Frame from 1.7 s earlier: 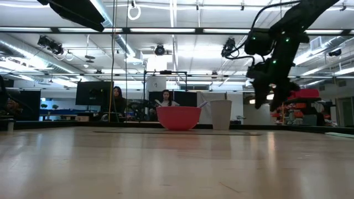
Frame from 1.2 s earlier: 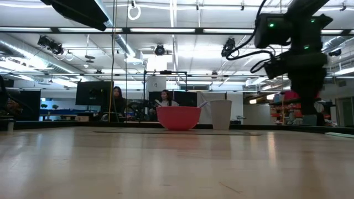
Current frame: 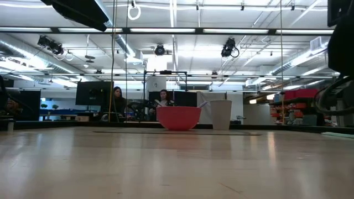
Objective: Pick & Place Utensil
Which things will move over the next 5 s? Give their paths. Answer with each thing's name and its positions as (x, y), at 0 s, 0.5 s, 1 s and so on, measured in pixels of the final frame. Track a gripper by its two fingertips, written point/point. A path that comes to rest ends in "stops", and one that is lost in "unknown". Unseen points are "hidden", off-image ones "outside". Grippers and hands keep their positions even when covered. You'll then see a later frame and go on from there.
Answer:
green straw: (348, 136) (352, 136) (344, 136) (334, 137) (322, 138) (300, 122) (254, 79) (220, 60) (222, 74) (225, 88) (228, 93)
robot's left gripper: (106, 30)/(108, 22) (106, 30)/(108, 22) (106, 30)/(108, 22) (106, 30)/(108, 22) (106, 30)/(107, 22) (101, 30)/(100, 24) (96, 33)/(93, 29) stops
robot's right gripper: outside outside (341, 141)/(335, 140) (315, 145)/(312, 144) (309, 146)/(300, 144) (281, 128)/(281, 128) (224, 61)/(224, 61) (198, 30)/(198, 30) (215, 42)/(215, 42) (224, 63)/(224, 63) (222, 67)/(226, 68)

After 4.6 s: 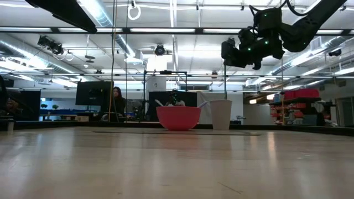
robot's left gripper: (97, 32)/(95, 28) (97, 31)/(97, 27) (99, 28)/(102, 22) (103, 24)/(106, 17) (132, 29)/(129, 18) (120, 27)/(118, 22) (110, 44)/(110, 44) (97, 31)/(97, 31) (92, 32)/(92, 32) (93, 51)/(93, 51) (94, 51)/(93, 51)
robot's right gripper: (223, 64)/(224, 64) (220, 66)/(225, 67) (227, 34)/(231, 37) (225, 7)/(224, 10) (264, 5)/(264, 5) (273, 5)/(273, 5) (286, 12)/(286, 13) (281, 19)/(280, 20) stops

